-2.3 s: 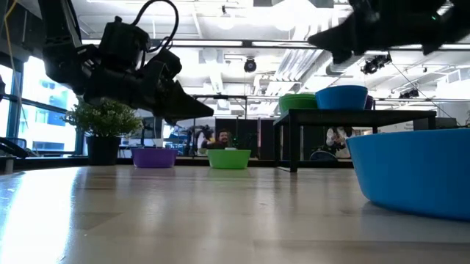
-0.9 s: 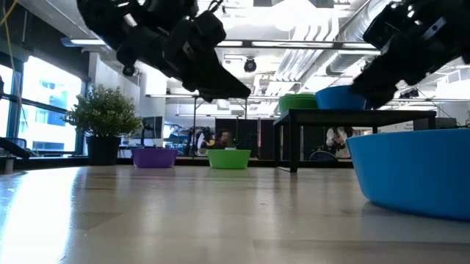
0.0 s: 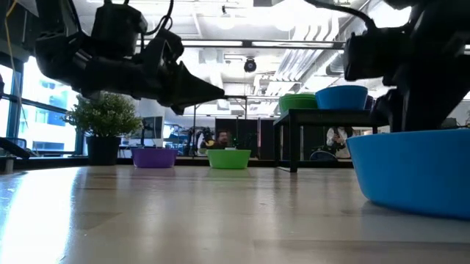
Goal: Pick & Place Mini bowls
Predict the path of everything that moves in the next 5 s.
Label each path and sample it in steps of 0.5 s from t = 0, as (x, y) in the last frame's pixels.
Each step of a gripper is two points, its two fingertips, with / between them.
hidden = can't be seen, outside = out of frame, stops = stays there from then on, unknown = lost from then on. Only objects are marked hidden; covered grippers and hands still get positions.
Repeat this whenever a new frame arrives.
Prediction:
blue bowl: (436, 174) (406, 169) (376, 164) (369, 164) (369, 164) (369, 164) (369, 164) (361, 142) (352, 115) (336, 65) (337, 63)
robot's right gripper: (408, 152)/(399, 159) (396, 154)/(395, 155) (396, 166)/(396, 166) (377, 134)/(385, 138) (363, 113)/(365, 117) (356, 119)/(357, 119) (365, 139)/(362, 136) (367, 160)/(361, 152) (360, 171)/(360, 171) (332, 69)/(332, 69) (335, 67)/(335, 67)

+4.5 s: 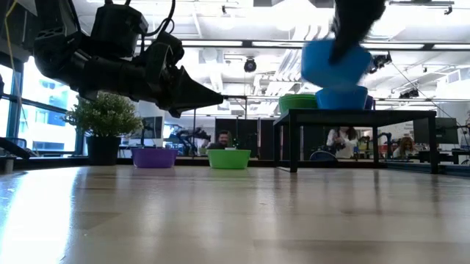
blue bowl: (336, 65) (337, 63) (336, 78) (339, 81) (341, 88) (341, 89) (341, 93) stops
robot's left gripper: (222, 100)/(222, 100) (222, 101)/(222, 101) (222, 101)/(222, 101) (222, 103)/(222, 103) (222, 103)/(222, 103) (222, 103)/(222, 103) (222, 103)/(222, 103) (220, 118)/(220, 118) (213, 102)/(213, 102) (195, 119)/(195, 119) (169, 132)/(176, 133)
robot's right gripper: (332, 69)/(332, 69) (335, 67)/(335, 67) (337, 84)/(337, 84) (339, 84)/(339, 85) (339, 84)/(338, 85) (336, 81)/(336, 82) (328, 64)/(328, 66) (318, 53)/(318, 54) (336, 50)/(336, 50) (344, 46)/(344, 46) (344, 51)/(344, 51)

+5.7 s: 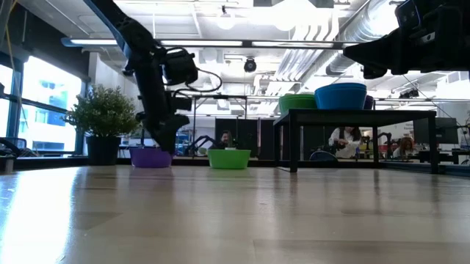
purple bowl: (152, 158) (152, 158) (156, 152) (188, 133) (239, 131) (256, 149) (254, 158) (252, 159) (256, 159) (260, 160) (264, 160)
robot's left gripper: (167, 148)/(173, 151) (161, 149)/(167, 152) (161, 161)/(161, 161) (192, 135)/(192, 135) (256, 123)/(256, 122) (270, 142)/(270, 141) (252, 132)/(253, 129) (232, 105)/(232, 104) (210, 111)/(210, 111) (209, 115)/(209, 115) (208, 117)/(208, 117)
robot's right gripper: (344, 50)/(344, 50) (344, 50)/(344, 50) (344, 50)/(344, 50) (343, 52)/(343, 52) (342, 53)/(342, 53) (342, 53)/(342, 53) (342, 54)/(342, 54) (332, 69)/(332, 69) (302, 108)/(299, 108) (284, 153)/(274, 145) (274, 168)/(273, 167)

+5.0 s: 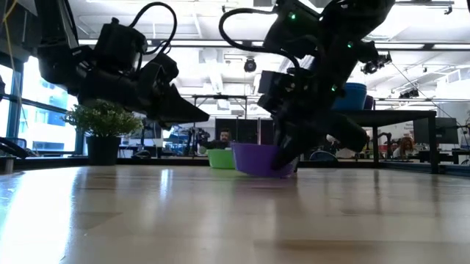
purple bowl: (264, 160) (291, 80) (324, 68) (350, 79) (353, 93) (353, 101) stops
robot's left gripper: (208, 117)/(208, 117) (208, 118)/(208, 118) (209, 116)/(209, 116) (209, 116)/(209, 115) (209, 116)/(209, 116) (209, 116)/(209, 116) (207, 120)/(207, 120) (206, 119)/(206, 119) (196, 110)/(196, 110) (188, 107)/(187, 106) (59, 103)/(27, 86)
robot's right gripper: (274, 168)/(273, 167) (294, 89)/(294, 89) (332, 39)/(332, 39) (345, 83)/(345, 83) (347, 94)/(347, 94) (348, 89)/(349, 90) (337, 56)/(337, 57) (332, 36)/(332, 36) (345, 39)/(345, 39) (352, 36)/(352, 36) (351, 42)/(351, 42)

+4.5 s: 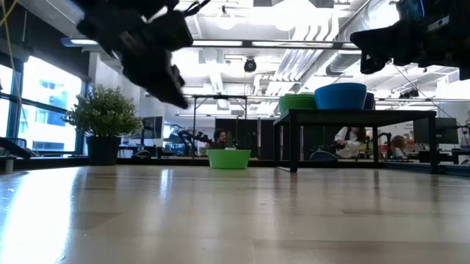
blue bowl: hidden hidden hidden hidden (38, 122) (136, 133) (258, 146) (261, 154) (264, 163) stops
robot's left gripper: (188, 107)/(187, 106) (59, 103)/(27, 86) outside outside outside (220, 123)/(220, 123) (240, 154)/(241, 153) (250, 145)/(253, 141) (262, 123)/(262, 123) (239, 94)/(239, 94) (238, 97)/(238, 97)
robot's right gripper: (352, 36)/(352, 36) (351, 42)/(351, 42) (351, 45)/(351, 45) (351, 47)/(351, 47) (350, 48)/(350, 48) (347, 51)/(347, 51) (346, 55)/(346, 55) (343, 60)/(343, 60) (342, 62)/(342, 62) (328, 63)/(328, 63) (311, 76)/(309, 78)

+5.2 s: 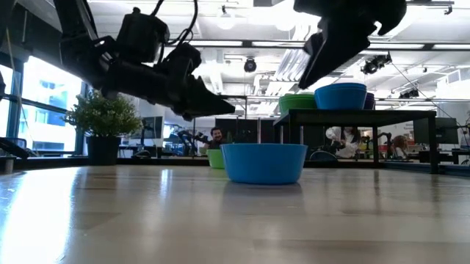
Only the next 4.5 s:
blue bowl: (264, 163) (264, 163) (264, 163) (264, 163) (265, 163) (265, 163) (270, 160) (289, 114) (328, 67) (344, 74)
robot's left gripper: (234, 109)/(234, 109) (225, 109)/(225, 109) stops
robot's right gripper: (308, 83)/(302, 87) (309, 114)/(295, 113) (309, 149)/(288, 144) (292, 167)/(288, 165) (287, 83)/(286, 83) (294, 102)/(286, 104) (307, 184)/(294, 178) (296, 136)/(296, 135) (333, 61)/(333, 61) (343, 86)/(343, 86)

